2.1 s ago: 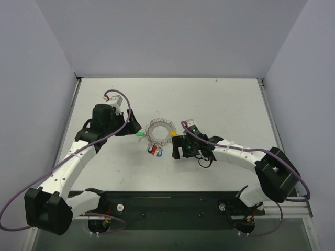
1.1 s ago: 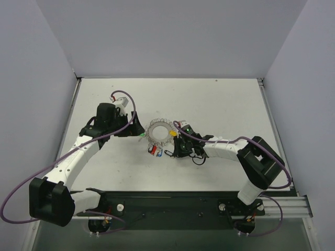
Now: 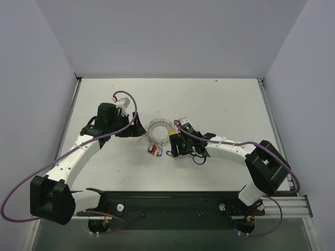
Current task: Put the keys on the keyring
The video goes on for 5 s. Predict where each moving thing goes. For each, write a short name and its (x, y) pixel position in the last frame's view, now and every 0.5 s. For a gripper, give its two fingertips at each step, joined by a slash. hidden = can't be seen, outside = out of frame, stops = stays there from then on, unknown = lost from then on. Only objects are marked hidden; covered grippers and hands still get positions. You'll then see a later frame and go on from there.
large metal keyring disc with coloured key tags: (159, 134) (160, 134) (160, 134) (160, 134) (160, 134) (160, 134) (160, 134) (159, 133) (167, 134) (154, 128) (164, 147)
robot's left gripper: (131, 132)/(145, 131) (133, 136)/(147, 136) (133, 136)/(148, 136) (134, 137)/(148, 136) (133, 137)/(147, 137) (133, 137)/(147, 137) (133, 137)/(147, 137) (132, 136)/(147, 137) (126, 117)/(141, 121) (136, 106)/(144, 121) (149, 114)/(149, 128)
robot's right gripper: (173, 152)/(181, 150) (165, 134)/(172, 132) (168, 136)/(174, 135) (163, 137)/(168, 135) (163, 139)/(167, 138) (164, 141)/(167, 141) (165, 144)/(168, 144) (164, 142)/(164, 142) (166, 118)/(166, 118) (160, 122)/(160, 122) (163, 131)/(163, 131)

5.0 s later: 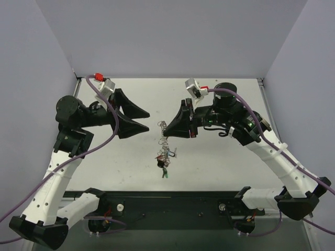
large metal keyring disc with coloured key tags: (164, 147) (163, 141) (162, 135) (162, 138) (162, 140) (163, 142) (163, 143) (162, 145) (162, 147) (162, 148) (162, 150)
robot's left gripper: (149, 114)/(149, 128) (156, 118)/(155, 130) (159, 122)/(160, 129) (159, 120)/(160, 127) (159, 116)/(160, 126) (158, 114)/(157, 126) (159, 118)/(159, 127) (159, 121)/(160, 127) (161, 124)/(162, 130) (161, 126)/(162, 131) (165, 129)/(165, 134)
robot's right gripper: (163, 131)/(163, 131) (160, 126)/(160, 126) (160, 124)/(160, 124) (160, 126)/(160, 126) (160, 129)/(160, 129) (161, 129)/(161, 129) (160, 129)/(160, 129) (159, 129)/(159, 129) (160, 133)/(160, 133) (160, 134)/(160, 134) (162, 137)/(162, 137)

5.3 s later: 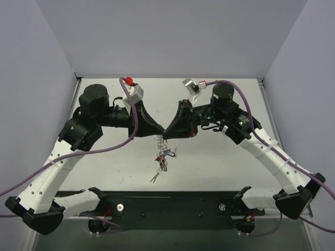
large metal keyring disc with coloured key tags: (162, 151) (165, 152) (166, 154) (166, 157) (168, 160) (169, 162) (169, 162) (169, 162) (169, 162) (169, 162) (167, 160)
key with black tag: (172, 153) (172, 153) (172, 153) (174, 153) (186, 153) (192, 153) stops
robot's left gripper: (165, 131)/(165, 131) (166, 125)/(166, 132) (162, 126)/(165, 132) (139, 131)/(147, 136) (132, 139)/(141, 142) (137, 146)/(145, 147) (146, 159)/(153, 160) (148, 163)/(154, 162) (153, 159)/(157, 159) (153, 163)/(156, 163) (152, 163)/(152, 163)
robot's right gripper: (162, 136)/(162, 136) (163, 135)/(163, 135) (164, 135)/(164, 135) (160, 156)/(161, 156) (157, 155)/(164, 147) (165, 147)/(171, 143) (170, 148)/(176, 145) (162, 155)/(168, 152) (158, 157)/(163, 155) (158, 156)/(163, 154) (158, 154)/(163, 151)

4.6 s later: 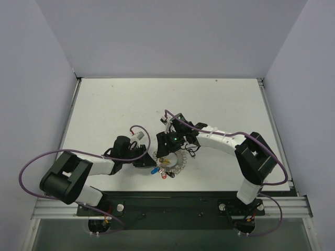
large metal keyring disc with coloured key tags: (169, 162) (166, 159) (160, 158) (157, 156) (156, 150) (153, 147) (152, 148) (154, 149) (159, 150) (160, 152) (160, 154)
robot's left gripper: (153, 164)/(156, 163) (151, 156)/(151, 156) (148, 127)/(148, 127) (152, 135)/(152, 135) (154, 137)/(154, 137) (154, 134)/(154, 134) (154, 135)/(154, 135) (152, 133)/(153, 136) (156, 139)/(157, 145) (160, 137)/(160, 142) (161, 139)/(161, 139)
robot's right gripper: (158, 156)/(163, 154) (159, 148)/(164, 145) (167, 128)/(168, 116) (161, 138)/(160, 127) (157, 135)/(157, 130) (154, 136)/(154, 133) (153, 133)/(153, 133) (155, 137)/(155, 137) (158, 138)/(158, 138) (158, 138)/(158, 138) (160, 137)/(162, 130)

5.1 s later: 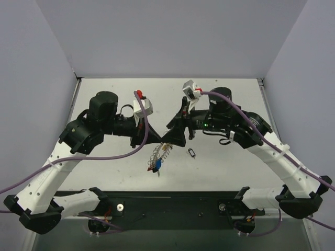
large metal keyring disc with coloured key tags: (160, 155) (159, 147) (159, 144) (161, 144) (163, 146) (163, 146) (161, 144) (160, 142) (156, 141) (149, 138) (151, 141)
robot's left gripper: (161, 140)/(161, 140) (158, 132)/(158, 132) (160, 128)/(160, 128) (161, 129)/(161, 129) (163, 129)/(164, 131) (163, 129)/(164, 135) (163, 132)/(163, 132) (158, 128)/(158, 128) (155, 127)/(155, 127) (145, 127)/(145, 127) (144, 127)/(144, 127)
robot's right gripper: (161, 137)/(165, 126) (170, 132)/(174, 119) (164, 131)/(166, 122) (161, 128)/(161, 127) (163, 129)/(163, 129) (162, 133)/(162, 133) (163, 134)/(164, 129) (176, 132)/(183, 115) (178, 122)/(190, 115) (186, 144)/(200, 143) (190, 152)/(198, 151)

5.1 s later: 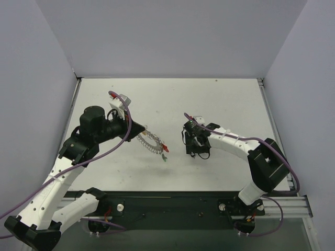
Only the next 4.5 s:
large metal keyring disc with coloured key tags: (152, 142) (149, 141) (149, 141) (150, 147) (155, 158) (167, 158) (167, 157) (170, 159) (167, 158) (161, 154)
key with black tag: (192, 153) (191, 153) (188, 145) (188, 142) (189, 158) (181, 158) (178, 158) (173, 155) (168, 152) (167, 151)
robot's left gripper: (144, 128)/(144, 128) (144, 128)/(144, 128) (143, 128)/(143, 128) (148, 129)/(148, 129) (155, 159)/(155, 159) (161, 145)/(161, 145) stops
robot's right gripper: (191, 153)/(197, 152) (193, 156)/(194, 156) (193, 150)/(193, 150) (185, 130)/(185, 130) (189, 156)/(189, 156) (179, 148)/(179, 148) (176, 151)/(176, 151) (169, 149)/(169, 149) (165, 146)/(165, 146) (165, 145)/(165, 145)

